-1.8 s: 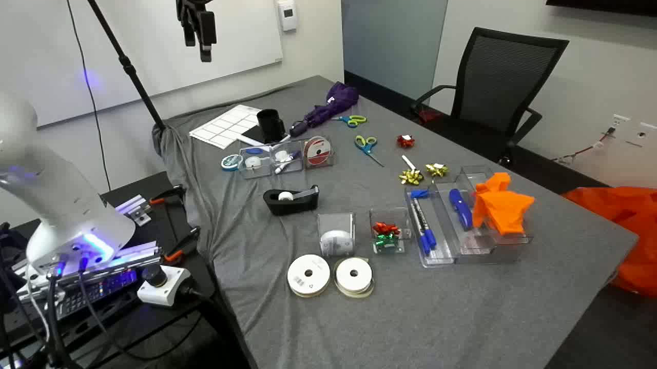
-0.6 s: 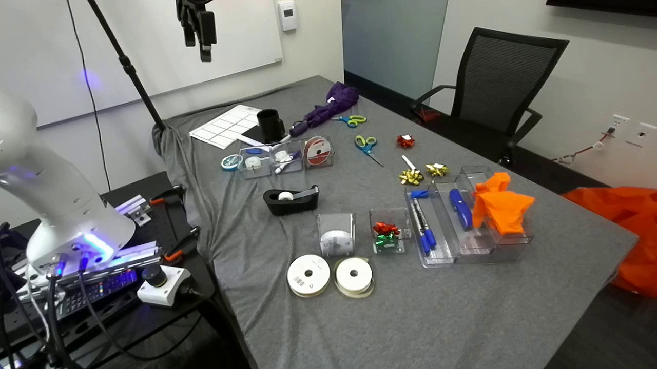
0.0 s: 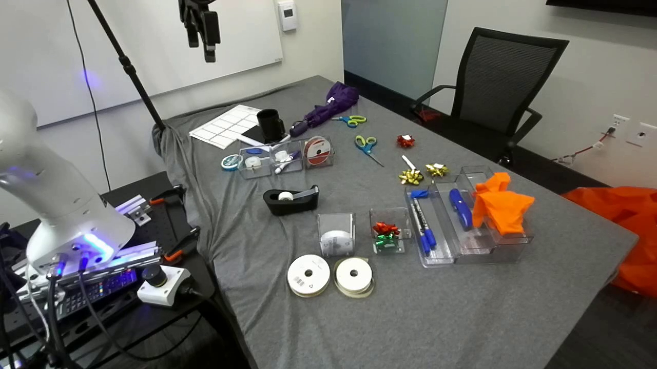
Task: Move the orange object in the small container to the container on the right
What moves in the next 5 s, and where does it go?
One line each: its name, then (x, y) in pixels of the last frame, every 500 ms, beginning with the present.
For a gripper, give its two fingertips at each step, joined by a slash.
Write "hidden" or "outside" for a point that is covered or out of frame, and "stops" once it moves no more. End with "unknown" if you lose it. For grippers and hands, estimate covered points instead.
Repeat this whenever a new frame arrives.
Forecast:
orange ribbon spool: (317, 151) (317, 151) (317, 151) (317, 151) (317, 151) (317, 151) (317, 151) (318, 151) (320, 145) (327, 132) (337, 127)
gripper: (210, 60)/(195, 47) (252, 76)/(235, 66) (293, 92)/(275, 84) (298, 92)/(280, 84) (319, 106)/(304, 95) (330, 131)/(316, 120) (327, 145)/(313, 134) (324, 151)/(316, 144) (323, 147)/(319, 144) (332, 127)/(328, 123) (350, 115)/(348, 110)

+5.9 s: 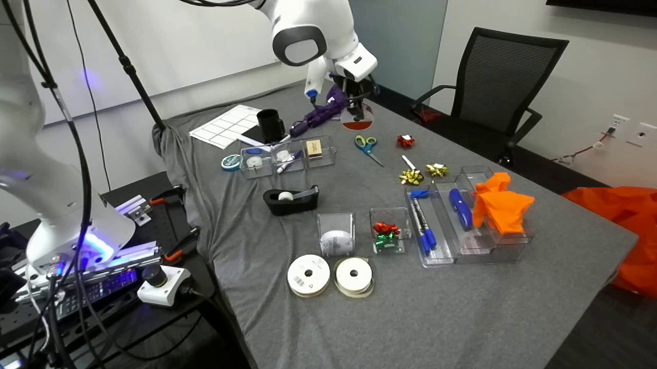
orange ribbon spool: (356, 117) (388, 155) (412, 180) (414, 172) (415, 173) (420, 178) (428, 189) (432, 193) stops
gripper: (360, 118)/(360, 111) (401, 151)/(403, 142) (409, 185)/(413, 176) (412, 177)/(417, 168) (411, 175)/(417, 166) (415, 187)/(422, 179) (424, 195)/(432, 188) (431, 203)/(440, 196) stops

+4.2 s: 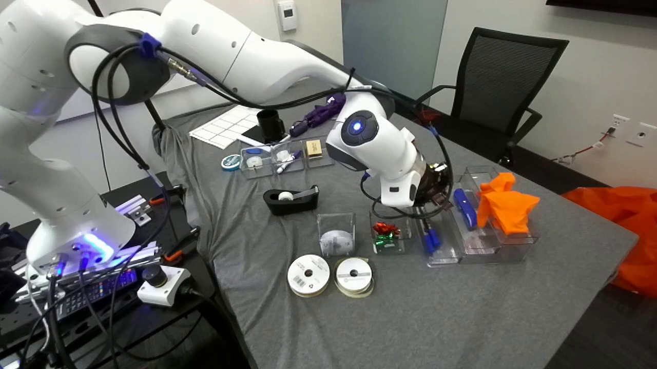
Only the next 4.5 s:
orange ribbon spool: (437, 198) (435, 198) (432, 198) (430, 198) (425, 199) (417, 202) (414, 206) stops
large clear organizer tray: (472, 218) (472, 218) (472, 218) (472, 218) (467, 218) (459, 217) stops
gripper: (435, 203)/(444, 196) (435, 204)/(443, 197) (432, 205)/(441, 198) (432, 206)/(440, 199) (426, 207)/(434, 199) (409, 211)/(423, 198) (398, 214)/(423, 192) (398, 214)/(423, 192) (387, 197)/(413, 173) (360, 183)/(391, 162)

